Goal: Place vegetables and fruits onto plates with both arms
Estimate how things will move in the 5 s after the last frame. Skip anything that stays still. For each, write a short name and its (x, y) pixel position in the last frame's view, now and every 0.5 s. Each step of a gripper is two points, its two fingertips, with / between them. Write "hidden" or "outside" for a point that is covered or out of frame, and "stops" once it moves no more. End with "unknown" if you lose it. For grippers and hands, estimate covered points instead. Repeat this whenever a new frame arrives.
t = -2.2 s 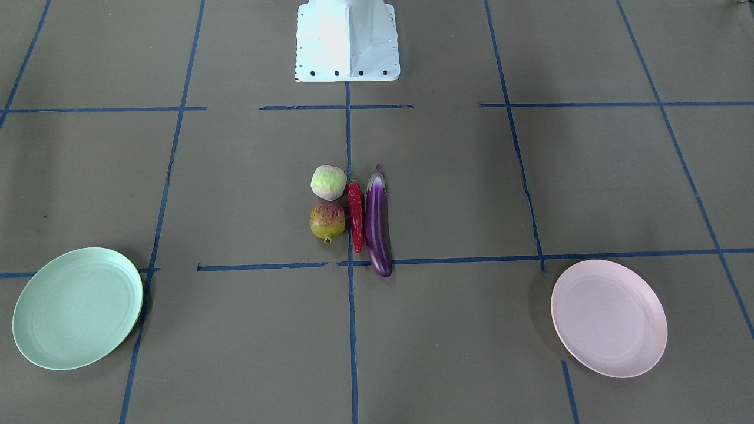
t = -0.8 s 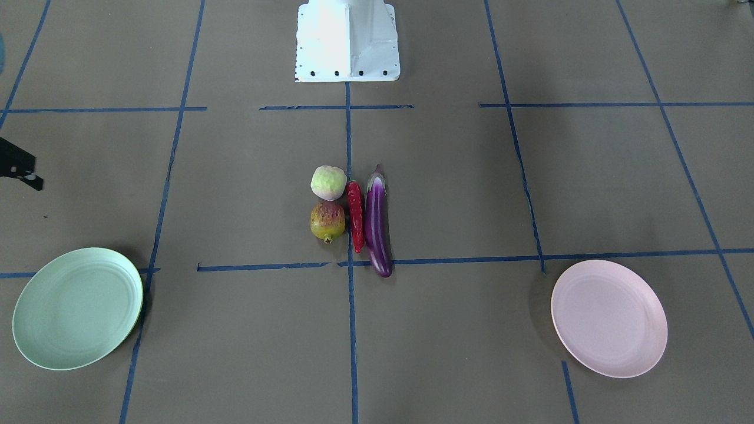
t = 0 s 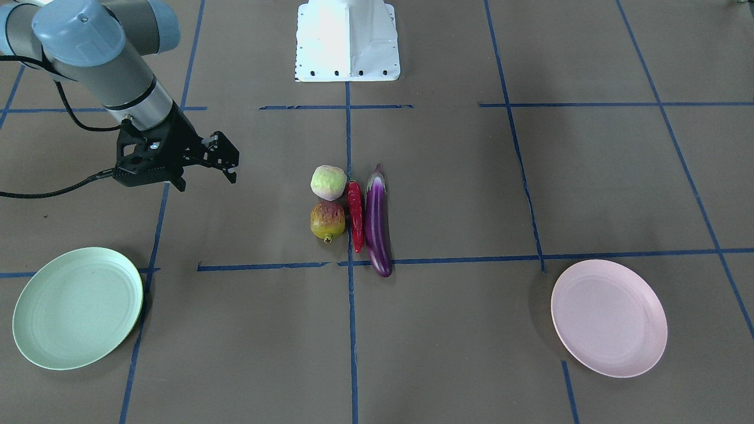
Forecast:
pale green peach: (329, 183) (329, 183) (329, 183) (328, 181) (326, 172) (323, 164) (256, 182) (168, 210) (121, 245) (85, 269) (103, 282)
robot's right gripper: (232, 181)/(186, 189) (277, 172)/(232, 179) (335, 176)/(292, 179) (344, 181)/(303, 183) (350, 182)/(311, 183) (347, 170)/(315, 172) (296, 172)/(260, 175) (189, 206)/(148, 214) (133, 242)/(94, 254) (101, 265)/(64, 277) (110, 262)/(60, 278)

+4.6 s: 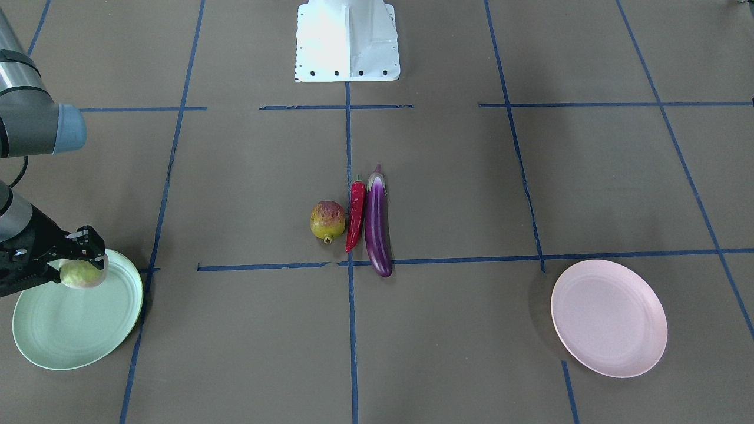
pale green peach: (82, 270) (106, 284) (116, 291) stops
red-yellow pomegranate: (328, 220) (328, 220) (328, 220) (328, 220) (328, 220) (329, 221) (331, 221) (288, 241) (215, 263) (67, 285) (48, 291)
robot's right gripper: (100, 266)/(62, 278) (114, 261)/(64, 278) (214, 247)/(167, 258) (333, 218)/(288, 221) (348, 213)/(304, 215) (345, 218)/(303, 218) (346, 219)/(313, 219) (343, 221)/(308, 222) (222, 262)/(182, 270) (76, 275)/(33, 292) (48, 284)/(8, 301)

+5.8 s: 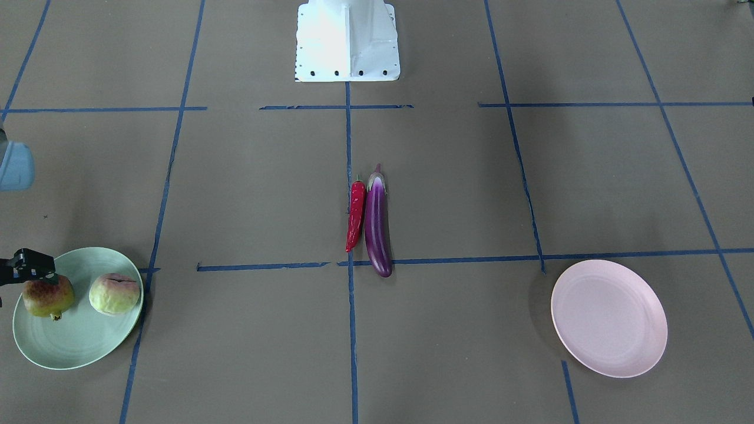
robot's left gripper: outside outside outside outside (716, 163)/(670, 148) (568, 173)/(526, 160) (441, 174)/(401, 171) (403, 174)/(367, 171) (393, 180)/(366, 178) (392, 183)/(370, 181) (392, 184)/(371, 182)
robot's right gripper: (53, 281)/(1, 302) outside outside outside stops

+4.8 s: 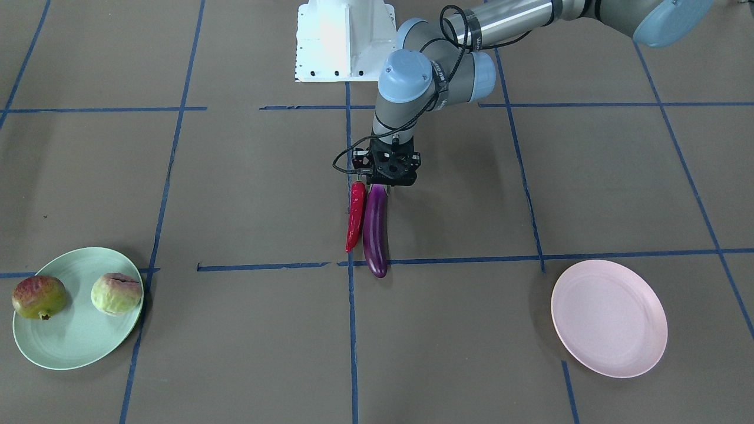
long purple eggplant: (375, 225) (378, 233) (389, 243) (507, 282) (611, 317) (618, 318) stops
robot's left gripper: (392, 184)/(370, 182) (389, 186)/(372, 184) (395, 197)/(384, 197) (487, 232)/(476, 234) (605, 258)/(593, 260) (636, 261)/(616, 263) (644, 248)/(600, 251) (556, 211)/(512, 215) (439, 186)/(398, 191) (389, 196)/(349, 202) (378, 199)/(341, 204)

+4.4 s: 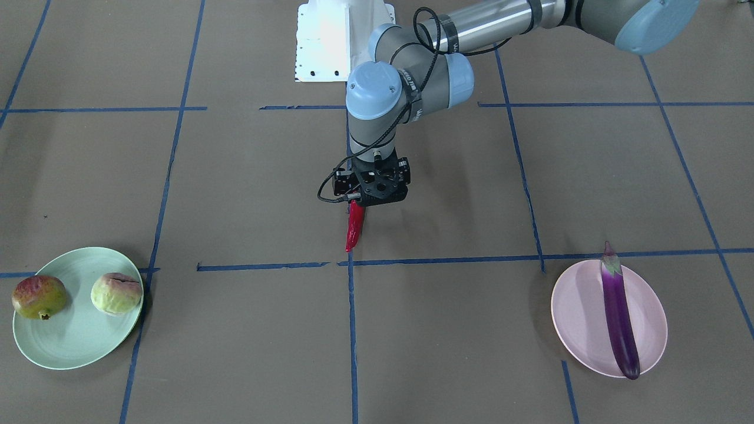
red chili pepper: (356, 213) (356, 214) (362, 216) (437, 249) (512, 281) (570, 301) (614, 313) (642, 321) stops
robot's left gripper: (392, 194)/(352, 200) (379, 199)/(342, 205) (369, 201)/(348, 204) (379, 219)/(367, 221) (487, 257)/(474, 258) (609, 284)/(594, 285) (641, 290)/(617, 290) (666, 290)/(617, 290) (701, 279)/(651, 274) outside outside

